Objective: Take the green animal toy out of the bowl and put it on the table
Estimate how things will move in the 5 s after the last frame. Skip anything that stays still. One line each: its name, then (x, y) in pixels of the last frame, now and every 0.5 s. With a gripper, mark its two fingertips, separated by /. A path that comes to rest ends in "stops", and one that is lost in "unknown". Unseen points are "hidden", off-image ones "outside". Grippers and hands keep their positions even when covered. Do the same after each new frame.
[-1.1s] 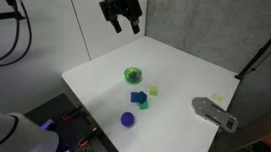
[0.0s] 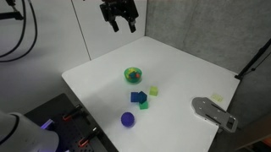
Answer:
teal green animal toy: (133, 75) (133, 75) (133, 75) (133, 75) (133, 75) (133, 75) (133, 75) (133, 75) (136, 71) (145, 75) (145, 88)
gripper: (133, 33)/(118, 32) (132, 38)/(119, 35) (134, 48)/(123, 42) (136, 59)/(127, 53) (136, 70)/(128, 63) (135, 75)/(128, 69) (136, 77)/(129, 71) (135, 75)/(132, 72) (138, 70)/(135, 68) (148, 65)/(144, 61) (154, 54)/(144, 48)

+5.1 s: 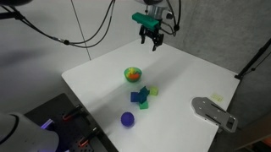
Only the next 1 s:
gripper: (153, 50)/(143, 44) (150, 45)/(137, 39) (144, 47)/(131, 41)

